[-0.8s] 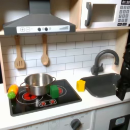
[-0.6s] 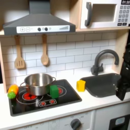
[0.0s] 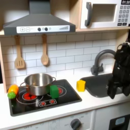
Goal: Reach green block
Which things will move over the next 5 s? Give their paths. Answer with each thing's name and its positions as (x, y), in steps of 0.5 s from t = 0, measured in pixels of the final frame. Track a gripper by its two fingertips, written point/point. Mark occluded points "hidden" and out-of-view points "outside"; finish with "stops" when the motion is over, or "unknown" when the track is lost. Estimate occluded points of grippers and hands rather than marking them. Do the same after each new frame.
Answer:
gripper: (112, 96)/(123, 93) (98, 94)/(109, 92) (85, 89)/(96, 87) (75, 84)/(86, 83) (67, 81)/(77, 79) (58, 79)/(68, 78) (51, 80)/(61, 79) (47, 83)/(58, 82) (46, 83)/(57, 82) (48, 84)/(58, 83) (48, 85)/(59, 84)

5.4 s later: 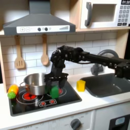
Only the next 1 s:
gripper: (48, 87)/(58, 86) (48, 90)/(59, 89) (48, 94)/(58, 92)

